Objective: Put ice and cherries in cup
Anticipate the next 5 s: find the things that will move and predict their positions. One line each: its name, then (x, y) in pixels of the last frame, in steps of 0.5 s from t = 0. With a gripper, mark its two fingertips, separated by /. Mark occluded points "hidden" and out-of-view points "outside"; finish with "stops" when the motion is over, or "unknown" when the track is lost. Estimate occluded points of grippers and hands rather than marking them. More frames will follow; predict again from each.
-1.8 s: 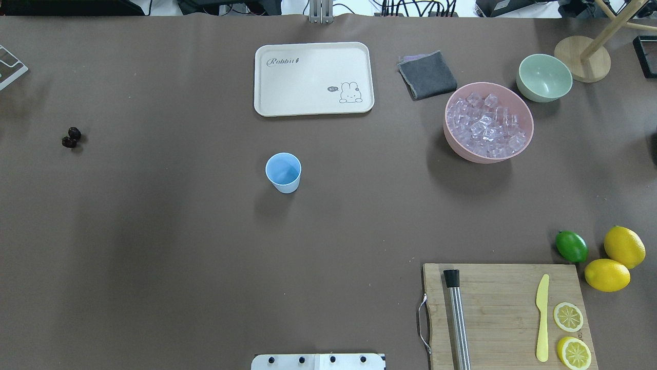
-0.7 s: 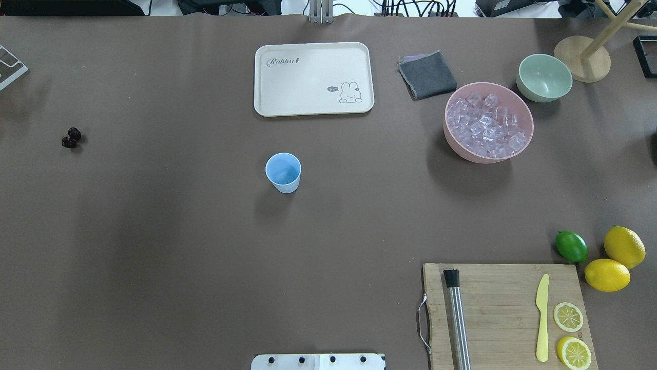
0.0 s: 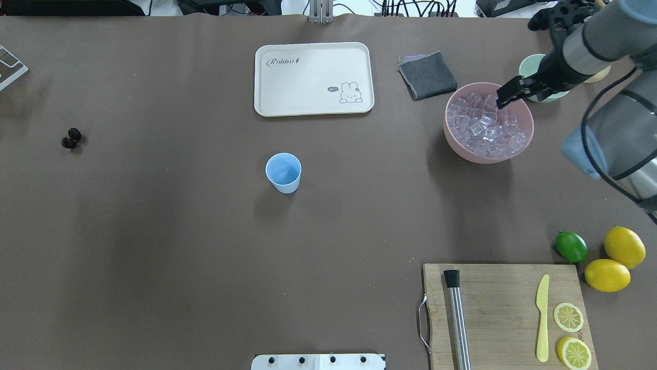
clear ice cube: (489, 134) (489, 134) (489, 134) (489, 134) (489, 134) (492, 131) (484, 117) (440, 112) (349, 131) (302, 149) (282, 160)
robot's right gripper: (501, 106)/(537, 98) (472, 120)/(506, 112) (468, 128)/(500, 120) (474, 132)/(501, 125) (483, 131)/(496, 129) (485, 129)/(495, 127) (489, 118)/(499, 116) (432, 102)/(443, 102) (326, 130)/(337, 131) (277, 140)/(288, 141) (275, 149)/(289, 150)

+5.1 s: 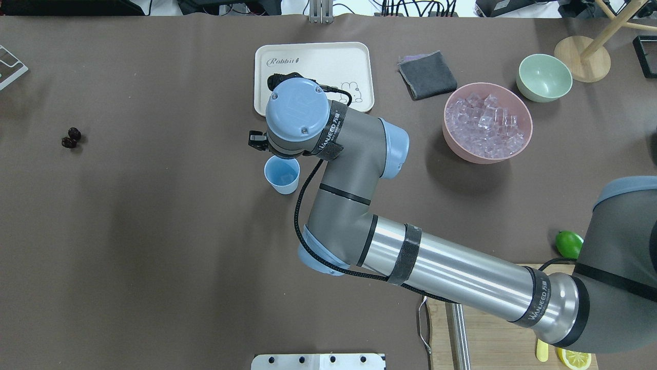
clear ice cube: (281, 162) (281, 175) stops
robot's right gripper: (275, 150)/(291, 151) (292, 124)/(333, 128) (426, 116)/(462, 107) (467, 117)/(501, 102) (471, 124)/(504, 110) (471, 126)/(503, 111) (471, 128)/(503, 113) (472, 128)/(500, 115) (473, 129)/(498, 117) (475, 129)/(494, 120) (479, 126)/(488, 121)

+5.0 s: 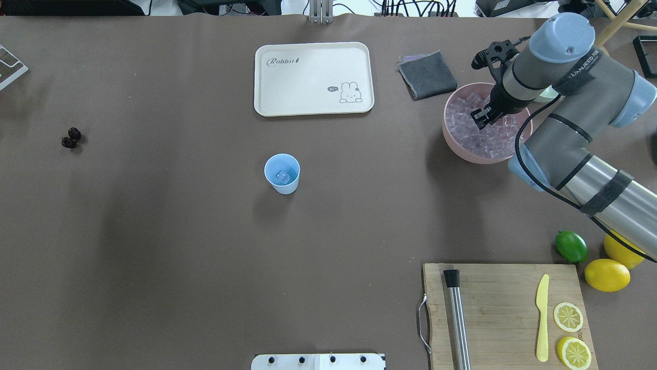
clear ice cube: (479, 125) (471, 109) (404, 113) (288, 149) (280, 168) (281, 173) stops
robot's right gripper: (479, 126)/(488, 122) (471, 110)/(480, 106) (372, 118)/(383, 116) (293, 147)/(305, 146) (277, 165)/(289, 164) (274, 165)/(290, 163) (291, 127)/(335, 124) (424, 82)/(468, 81) (480, 73)/(521, 78) (484, 95)/(521, 100) (468, 111)/(504, 114)

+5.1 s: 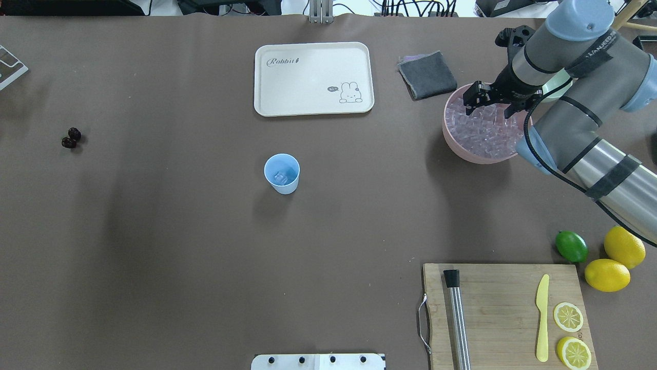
clear ice cube: (488, 116) (488, 116) (488, 116) (488, 116) (488, 114) (477, 101) (410, 102) (307, 129) (274, 153) hidden hidden
robot's left gripper: outside outside outside outside outside outside outside/(29, 96) (45, 86)/(73, 102) (46, 91)/(74, 107) stops
robot's right gripper: (468, 112)/(503, 115) (471, 114)/(500, 116) (475, 114)/(500, 116) (480, 115)/(497, 116) (482, 114)/(491, 114) (470, 100)/(480, 101) (400, 100)/(411, 101) (299, 130)/(310, 131) (271, 152)/(282, 152) (271, 170)/(282, 170) (273, 169)/(289, 169)

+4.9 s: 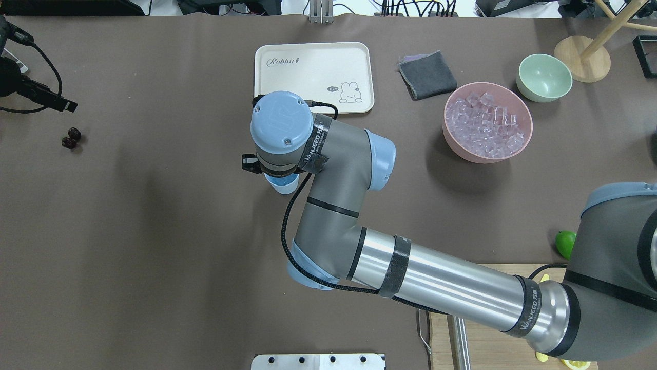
pair of dark cherries: (72, 138) (72, 138) (72, 138) (72, 138) (74, 137) (89, 122) (113, 107) (205, 127) (261, 150) (271, 159) (282, 168)
robot's left gripper: (46, 91)/(74, 108) (45, 104)/(72, 120) (48, 122)/(75, 137) (55, 133)/(82, 147) (68, 142)/(86, 152) (75, 139)/(81, 142) (112, 113)/(118, 116) (214, 137)/(220, 138) (273, 161)/(279, 162) (287, 175)/(294, 177) (278, 173)/(298, 178)
robot's right gripper: (273, 171)/(286, 171) (272, 144)/(307, 146) (349, 110)/(391, 113) (437, 104)/(478, 102) (456, 107)/(497, 105) (488, 117)/(529, 112) (509, 126)/(549, 119) (550, 128)/(589, 119) (644, 126)/outside outside outside

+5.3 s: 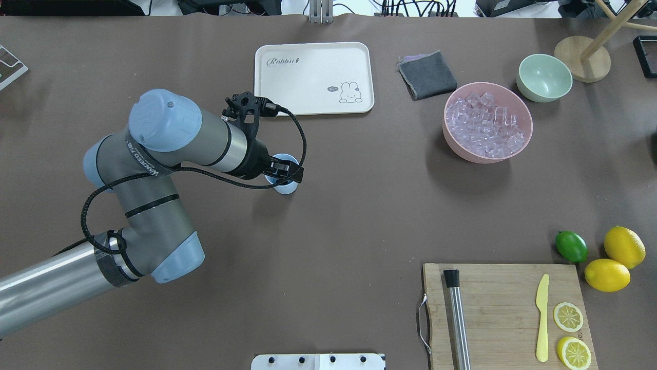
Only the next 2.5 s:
robot's left gripper: (262, 163)/(294, 170) (155, 110)/(188, 116) outside/(14, 85) outside outside outside

